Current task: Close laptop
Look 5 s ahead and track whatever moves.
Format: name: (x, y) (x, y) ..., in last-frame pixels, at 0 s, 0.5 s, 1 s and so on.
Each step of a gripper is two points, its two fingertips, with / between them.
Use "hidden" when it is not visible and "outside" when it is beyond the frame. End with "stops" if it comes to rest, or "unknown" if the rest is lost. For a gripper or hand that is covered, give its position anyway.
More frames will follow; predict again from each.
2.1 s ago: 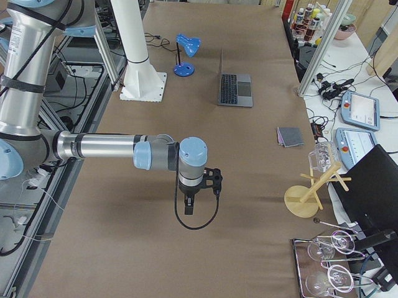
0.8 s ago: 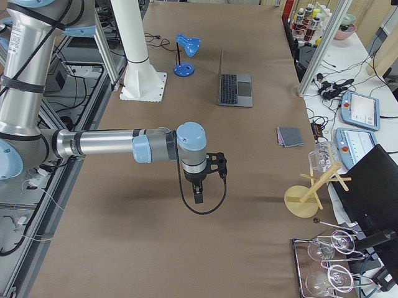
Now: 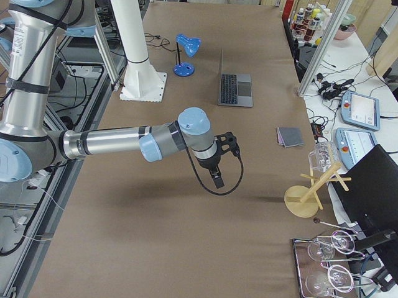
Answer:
left gripper: (220, 187)/(219, 179) (219, 176)/(218, 169) (216, 158)/(216, 153) (211, 129)/(212, 126) (205, 105)/(205, 104) (204, 90)/(205, 88) (205, 79)/(206, 78) (209, 79)/(210, 77) (213, 80)/(214, 79) (218, 81)/(218, 80) (223, 82)/(224, 81)
right gripper: outside outside outside (226, 23)/(231, 22) (216, 37)/(218, 36) (211, 45)/(212, 45) (209, 51)/(210, 50) (214, 52)/(215, 51) (219, 52)/(221, 51) (225, 52)/(226, 51) (232, 52)/(233, 51)

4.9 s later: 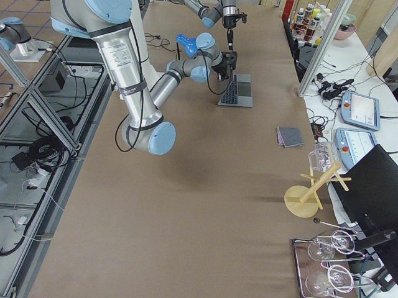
left gripper: (221, 81)/(222, 80) (228, 83)/(229, 82) (235, 85)/(235, 83) (237, 90)/(238, 89) (240, 95)/(240, 94) (240, 94)/(241, 93) (241, 96)/(241, 94) (234, 126)/(234, 122) (222, 168)/(221, 162) (210, 210)/(209, 202) (201, 222)/(201, 213)
right gripper: (230, 52)/(231, 51) (235, 53)/(236, 53) (240, 56)/(241, 55) (240, 62)/(241, 62) (240, 69)/(241, 68) (240, 66)/(242, 66) (240, 49)/(241, 47) outside outside outside outside

